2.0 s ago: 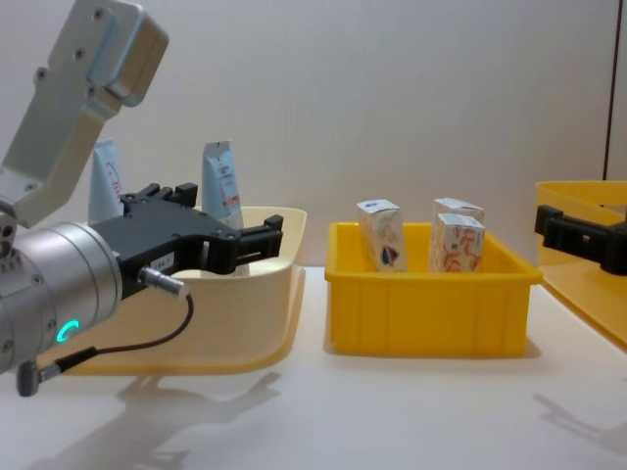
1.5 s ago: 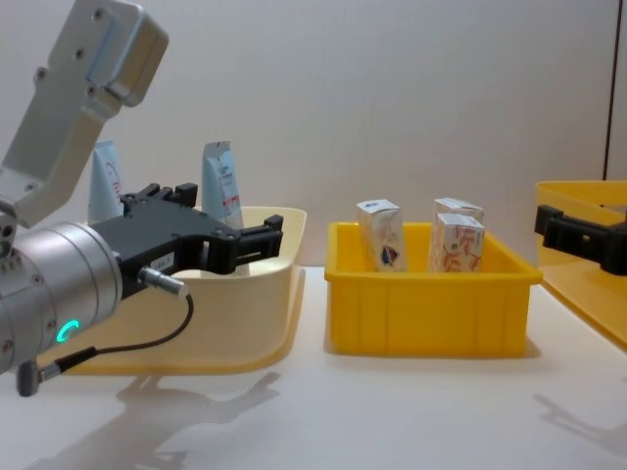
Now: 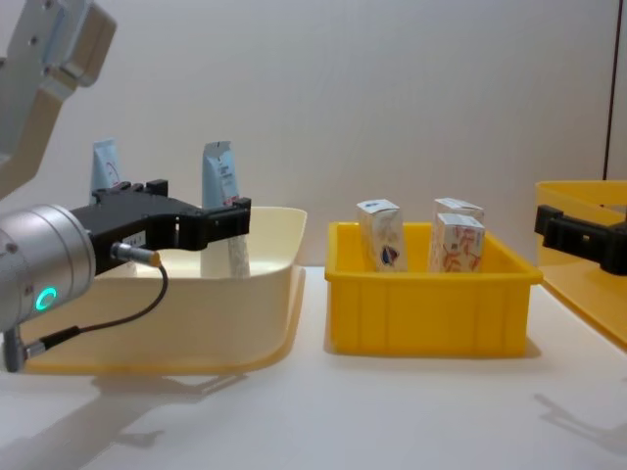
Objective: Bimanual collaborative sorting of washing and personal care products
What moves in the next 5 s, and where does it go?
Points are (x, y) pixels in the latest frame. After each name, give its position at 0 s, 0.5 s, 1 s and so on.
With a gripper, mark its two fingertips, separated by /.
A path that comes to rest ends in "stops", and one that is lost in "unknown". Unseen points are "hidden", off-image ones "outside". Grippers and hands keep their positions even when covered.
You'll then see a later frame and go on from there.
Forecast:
light blue and white tube: (224, 232) (224, 232) (224, 232) (224, 232) (238, 198) (255, 155) (273, 111) (338, 100) (383, 105) (400, 109) (405, 111)
left gripper: (160, 193)/(244, 215) (160, 200)/(238, 211) (179, 201)/(253, 208) (197, 202)/(250, 206) (216, 166)/(259, 168) (234, 122)/(272, 122) (253, 77)/(284, 75) (322, 62)/(346, 59) (377, 65)/(396, 62) (396, 68)/(415, 65) (401, 70)/(420, 67)
right gripper: (542, 221)/(625, 208) (542, 221)/(625, 208) (542, 221)/(625, 208) (542, 221)/(625, 208) (542, 221)/(625, 208) (542, 221)/(625, 208) (542, 221)/(625, 208) (542, 221)/(625, 208) (541, 221)/(625, 208) (517, 217)/(601, 202) (462, 206)/(540, 188)

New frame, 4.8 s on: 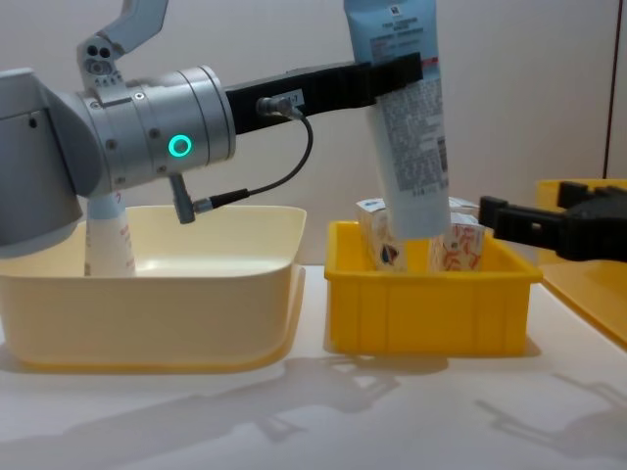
light blue and white tube: (405, 111) (406, 112) (407, 112) (407, 112) (407, 112) (406, 112) (403, 115) (411, 116) (461, 100) (511, 79) hidden
left gripper: (401, 70)/(419, 67) (403, 70)/(421, 68) (404, 70)/(422, 68) (404, 70)/(422, 68) (404, 70)/(422, 68) (404, 70)/(422, 68) (400, 71)/(426, 67) (387, 71)/(438, 65) (377, 71)/(449, 65) stops
right gripper: (485, 212)/(564, 195) (428, 196)/(503, 178) (378, 179)/(452, 162) (377, 175)/(450, 160) (375, 172)/(449, 158) (372, 172)/(440, 159) (370, 176)/(417, 165) (382, 175)/(411, 167) (433, 159)/(459, 153) (484, 140)/(509, 134) outside

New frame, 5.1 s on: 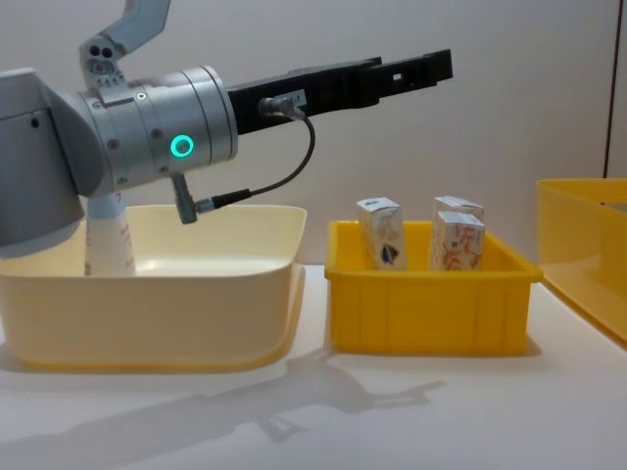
left gripper: (377, 71)/(450, 65) (377, 71)/(450, 65) (377, 71)/(450, 65) (377, 71)/(450, 65) (377, 71)/(450, 65) (377, 71)/(450, 65) (376, 74)/(449, 68) (334, 122)/(409, 128) (283, 163)/(360, 182) (228, 188)/(309, 220) (195, 196)/(281, 233)
right gripper: outside outside outside outside outside outside outside (620, 108)/(625, 108) (561, 191)/(625, 181) (543, 219)/(625, 206) (542, 221)/(625, 208)

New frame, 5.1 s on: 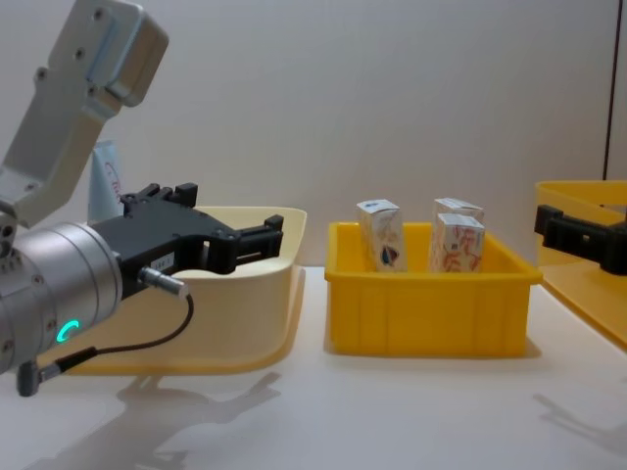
right gripper: (542, 221)/(625, 208) (542, 221)/(625, 208) (542, 221)/(625, 208) (542, 221)/(625, 208) (542, 221)/(625, 208) (536, 216)/(625, 206) (498, 214)/(585, 205) (460, 212)/(543, 205) (426, 214)/(507, 208) (412, 227)/(493, 223) (403, 232)/(483, 229)

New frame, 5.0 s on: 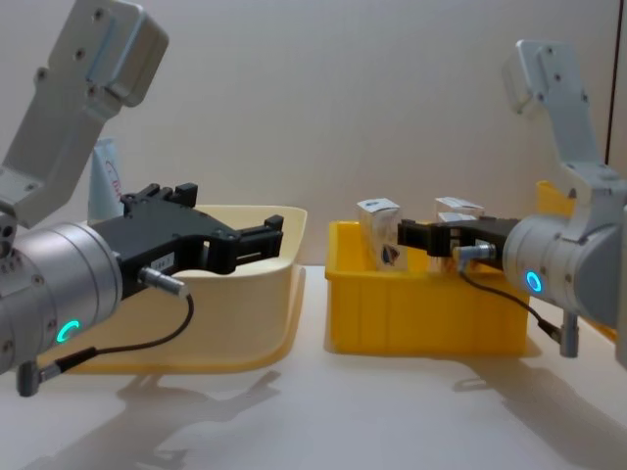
white soap box with orange pattern: (456, 262) (445, 262) (439, 246) (488, 159) (537, 72) (605, 27) hidden hidden hidden hidden hidden
right gripper: (403, 232)/(483, 229) (413, 233)/(464, 231) (420, 219)/(465, 217) (474, 128)/(517, 127) (527, 37)/(569, 36) (603, 0)/(625, 0) outside outside outside outside outside

